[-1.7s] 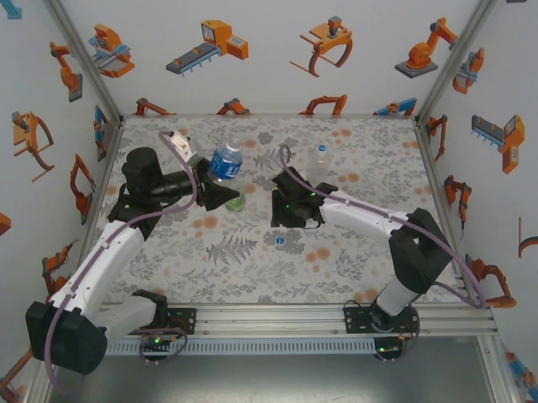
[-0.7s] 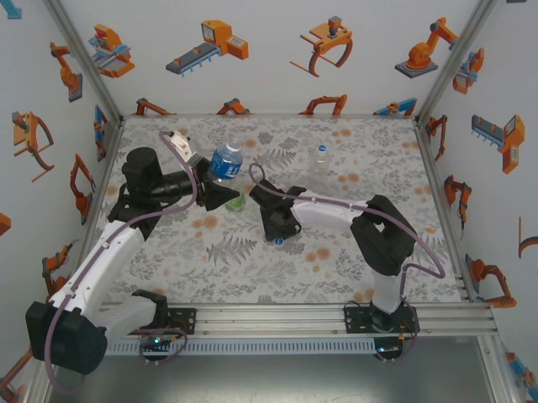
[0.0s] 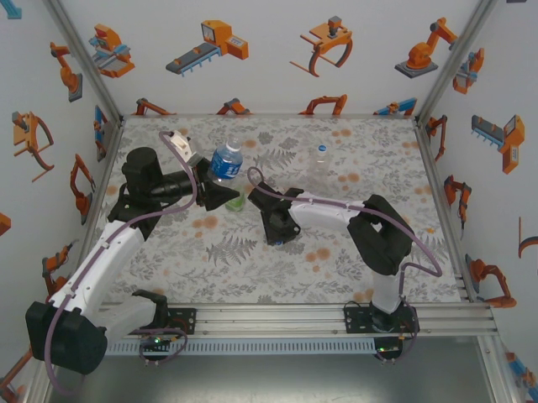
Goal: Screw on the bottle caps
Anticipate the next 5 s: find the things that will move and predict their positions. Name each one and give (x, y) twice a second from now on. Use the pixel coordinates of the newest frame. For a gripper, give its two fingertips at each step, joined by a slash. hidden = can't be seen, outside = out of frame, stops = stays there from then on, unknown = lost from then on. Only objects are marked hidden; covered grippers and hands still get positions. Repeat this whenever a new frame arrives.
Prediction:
clear bottle with blue label: (224, 168) (225, 168) (233, 177) (242, 202) (247, 220) (248, 227) (248, 229) (248, 232) stops
white and blue bottle cap: (278, 242) (277, 234) (289, 220) (290, 218) (284, 224) (279, 229) (277, 230) (275, 233) (276, 236) stops
robot's left gripper: (230, 165)/(236, 181) (231, 166)/(237, 181) (236, 174)/(242, 191) (246, 195)/(248, 216) (252, 214)/(251, 237) (253, 219)/(250, 241) (253, 220)/(250, 243) (253, 224)/(250, 246) (254, 228)/(250, 249) stops
robot's right gripper: (270, 231)/(280, 229) (271, 228)/(281, 226) (281, 208)/(290, 203) (284, 215)/(290, 204) (278, 228)/(280, 214) (273, 232)/(274, 219) (269, 232)/(270, 219) (267, 236)/(267, 222) (270, 245)/(269, 231) stops

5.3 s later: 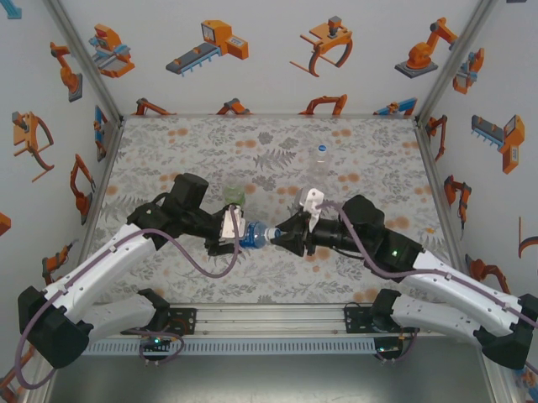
clear bottle with blue label: (247, 234) (250, 225) (253, 222) (254, 225) (255, 228) (255, 229) (254, 229) stops
white and blue bottle cap: (274, 234) (275, 222) (278, 220) (281, 222) (282, 228) (282, 229) (281, 228) (279, 224) stops
robot's left gripper: (252, 227)/(249, 249) (251, 218)/(251, 239) (255, 214)/(255, 236) (258, 217)/(256, 239) (258, 220)/(255, 243) (259, 222)/(255, 244) (258, 222)/(255, 244) (255, 217)/(253, 239) stops
robot's right gripper: (269, 231)/(273, 219) (282, 206)/(288, 211) (285, 197)/(296, 203) (281, 218)/(290, 199) (277, 242)/(276, 222) (275, 241)/(274, 224) (274, 237)/(274, 224) (275, 210)/(282, 204) (286, 203)/(292, 207) (287, 197)/(296, 201) (285, 198)/(297, 191)

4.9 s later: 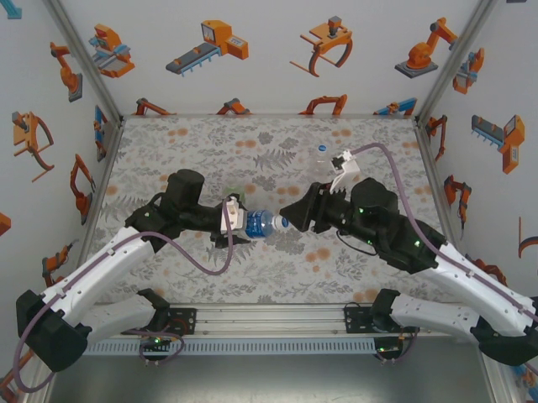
robot's left gripper: (257, 216)/(255, 238) (257, 218)/(255, 241) (257, 219)/(255, 241) (258, 219)/(255, 242) (256, 221)/(253, 244) (253, 220)/(252, 242) (256, 219)/(254, 241) (258, 220)/(255, 242) (260, 214)/(258, 235) (264, 223)/(257, 240) (262, 231)/(254, 247)
robot's right gripper: (287, 194)/(299, 192) (277, 230)/(280, 207) (274, 237)/(273, 217) (274, 235)/(274, 219) (272, 228)/(275, 216) (277, 207)/(284, 209) (278, 201)/(290, 204) (275, 211)/(286, 196) (275, 198)/(287, 189) (303, 193)/(317, 184) (284, 197)/(295, 193)

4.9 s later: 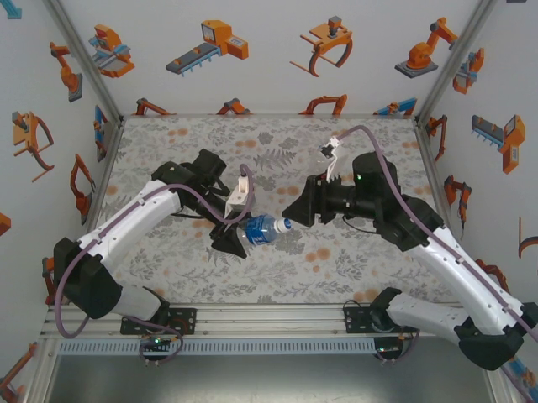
robot's right gripper: (286, 195)/(297, 191) (283, 202)/(292, 199) (282, 207)/(290, 205) (282, 207)/(288, 206) (285, 208)/(290, 205) (287, 212)/(290, 205) (285, 203)/(293, 200) (284, 202)/(291, 204) (284, 202)/(291, 205) (284, 201)/(291, 204) (283, 201)/(289, 200)

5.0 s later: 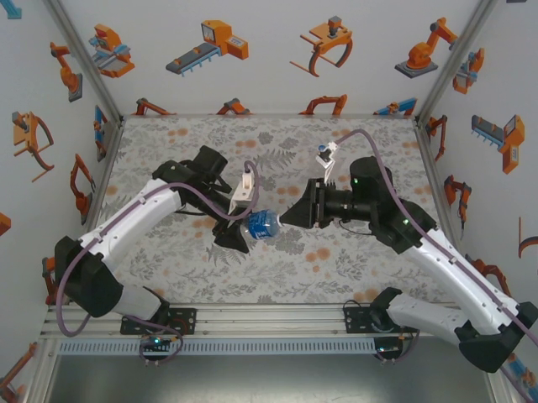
clear bottle with blue label: (259, 225) (260, 228) (260, 227) (260, 217) (258, 212) (257, 212) (257, 212) (259, 214) (261, 222) (263, 224) (265, 227)
white and blue bottle cap: (284, 220) (286, 221) (287, 220) (285, 209) (282, 205) (282, 206) (283, 206) (284, 208) (288, 217) (292, 219) (295, 222)
robot's left gripper: (263, 225)/(257, 242) (265, 225)/(256, 243) (265, 226)/(256, 244) (260, 214)/(257, 232) (255, 208)/(255, 226) (256, 209)/(255, 227) (256, 209)/(255, 228) (259, 209)/(257, 228) (262, 216)/(256, 236) (264, 220)/(257, 240) (267, 223)/(259, 243)
robot's right gripper: (283, 201)/(289, 200) (284, 222)/(284, 208) (286, 227)/(285, 206) (299, 193)/(309, 188) (296, 190)/(303, 200) (290, 186)/(295, 196) (289, 189)/(292, 196) (291, 188)/(295, 191) (287, 203)/(289, 194) (291, 217)/(291, 203) (293, 223)/(293, 208)

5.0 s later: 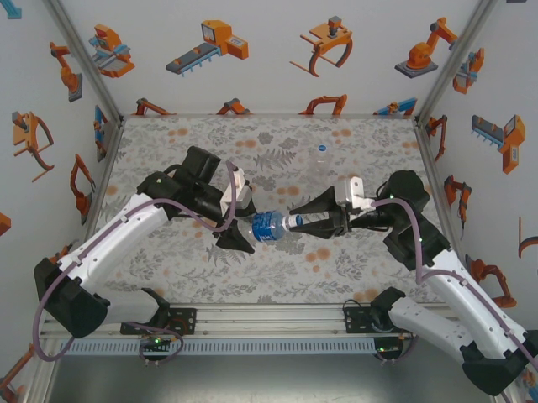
clear bottle with blue label: (265, 227) (266, 227) (266, 227) (265, 221) (265, 211) (266, 213) (266, 222) (267, 227) (267, 228) (266, 227) (259, 213)
white and blue bottle cap: (295, 222) (297, 223) (295, 222) (293, 215) (293, 205) (293, 209) (295, 220) (296, 226) (297, 227) (296, 225) (286, 207)
robot's left gripper: (267, 223)/(259, 243) (268, 224)/(259, 244) (269, 225)/(260, 244) (268, 220)/(262, 240) (264, 204)/(264, 224) (266, 206)/(265, 226) (269, 216)/(264, 236) (269, 222)/(263, 242) (269, 222)/(263, 242) (269, 221)/(263, 241) (260, 209)/(259, 228)
robot's right gripper: (293, 222)/(293, 208) (296, 226)/(295, 211) (293, 225)/(292, 210) (290, 204)/(292, 194) (302, 184)/(306, 190) (302, 184)/(309, 194) (302, 197)/(312, 186) (297, 232)/(298, 211) (295, 231)/(296, 213) (294, 224)/(296, 212) (292, 190)/(296, 193)

